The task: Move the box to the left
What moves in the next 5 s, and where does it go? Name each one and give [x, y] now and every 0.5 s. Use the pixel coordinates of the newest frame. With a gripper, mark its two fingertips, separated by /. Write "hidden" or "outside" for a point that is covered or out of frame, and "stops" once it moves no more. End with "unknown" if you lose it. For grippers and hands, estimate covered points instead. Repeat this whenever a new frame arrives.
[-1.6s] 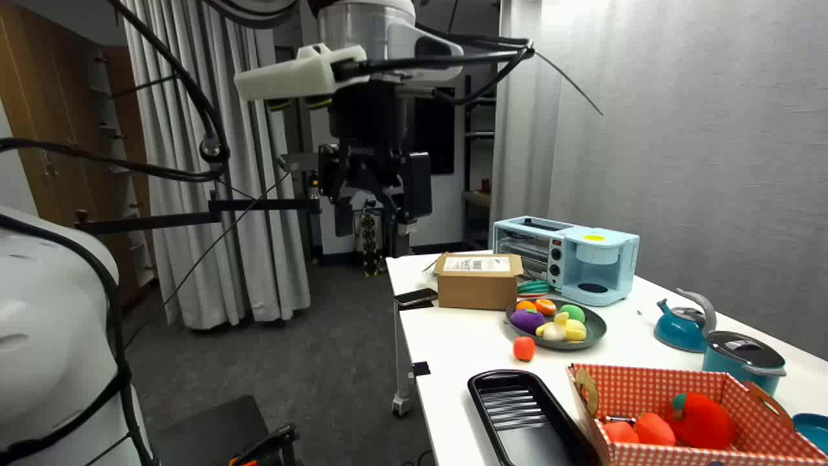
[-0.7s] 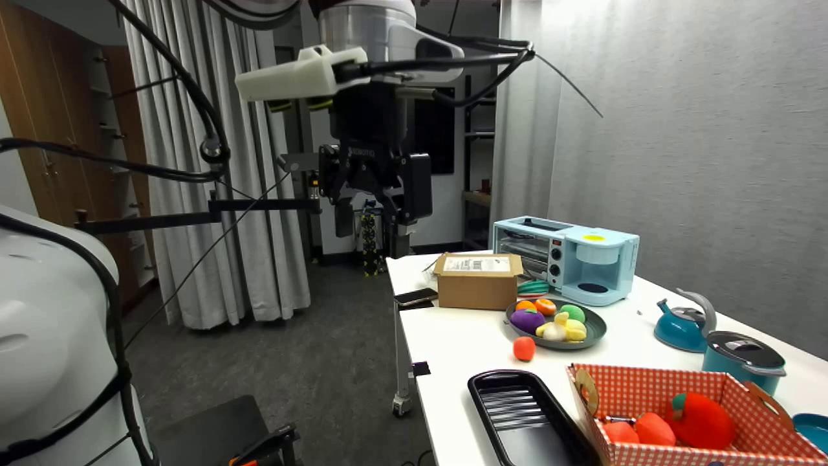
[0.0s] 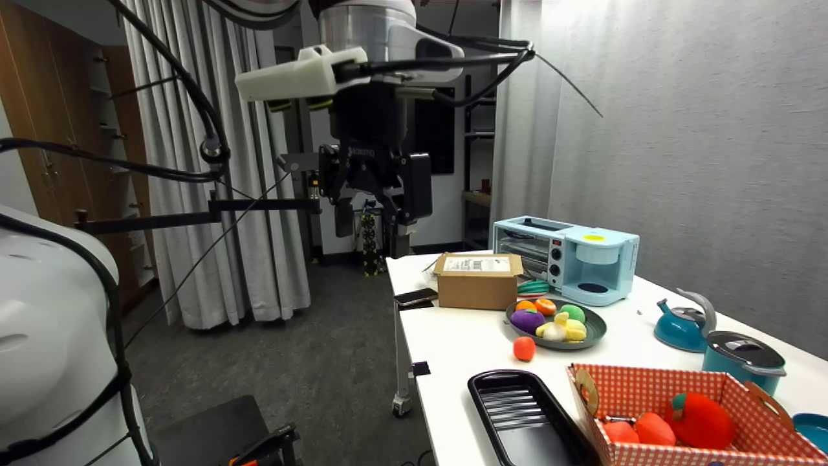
gripper: [399, 255]/[348, 237] [399, 258]/[349, 239] [386, 266]/[339, 244] [395, 255]/[348, 237] [475, 245]/[428, 237] [560, 265]/[512, 259] [612, 297]/[561, 289] [655, 354]/[600, 338] [674, 375]/[620, 360] [705, 387]/[640, 370] [715, 424]/[645, 403]

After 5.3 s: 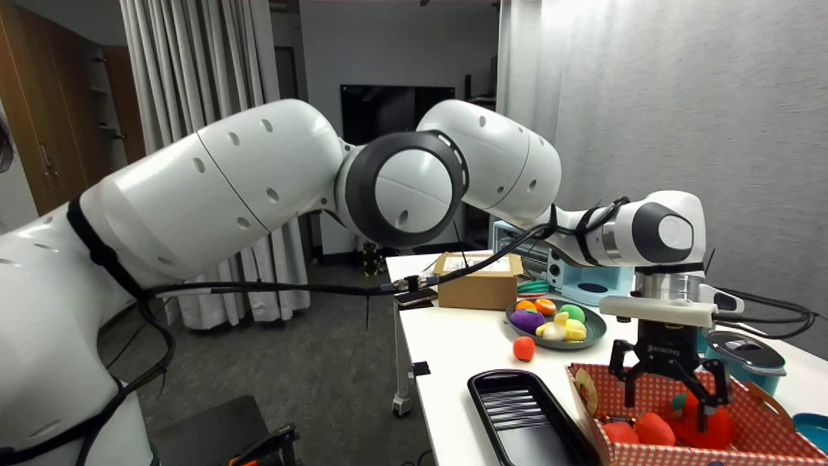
red checkered cardboard box: [690, 422] [690, 422] [690, 422] [690, 420] [690, 419] [690, 418] [686, 417] [677, 412] stops
red plush apple: [700, 422] [700, 422] [700, 422] [700, 421] [700, 421] [701, 421] [698, 417] [689, 407] stops
gripper: [701, 432]/[634, 410] [695, 428]/[629, 406] [691, 423]/[627, 399] [679, 422]/[620, 395] [681, 431]/[622, 402] [679, 433]/[621, 402] [663, 417]/[617, 394] [620, 378]/[608, 373] [610, 363]/[609, 363] [606, 355]/[606, 355] [615, 341]/[615, 341]

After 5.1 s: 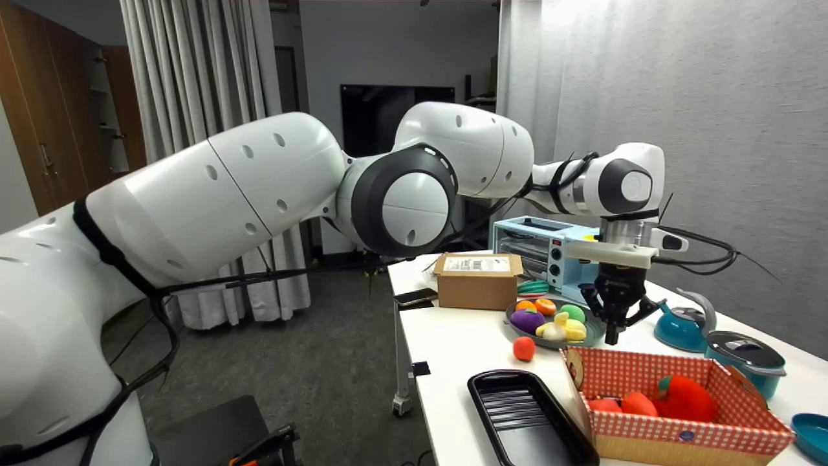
red checkered cardboard box: [673, 408] [671, 407] [642, 388] [601, 364] [589, 354] [549, 330] stops
red plush apple: [686, 403] [684, 401] [655, 381] [609, 353] [595, 344] [537, 325] stops
gripper: [613, 346]/[613, 346] [593, 380]/[593, 380] [565, 374]/[565, 374] [533, 349]/[533, 349] [522, 341]/[521, 340] [492, 339]/[491, 339] [479, 341]/[479, 340] [485, 343]/[485, 343] [487, 328]/[484, 326] [482, 296]/[460, 288] [497, 268]/[461, 268]

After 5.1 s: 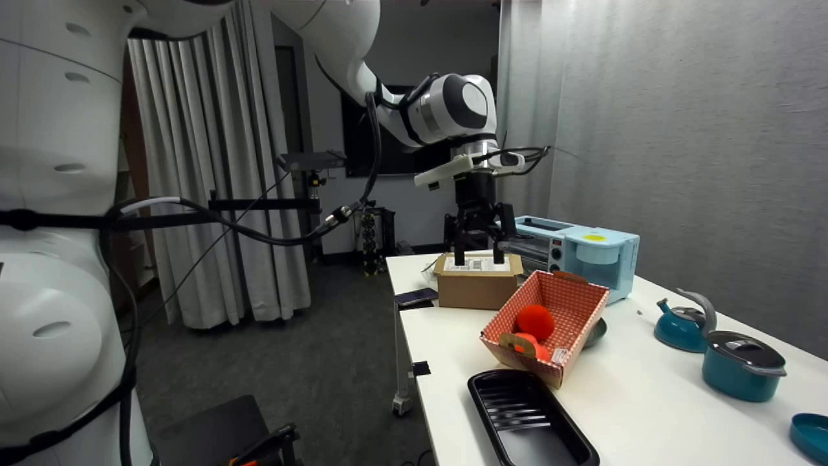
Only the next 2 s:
gripper: [499, 264]/[463, 266] [498, 236]/[466, 246] [472, 234]/[452, 243] [442, 241]/[434, 248] [425, 246]/[421, 250]

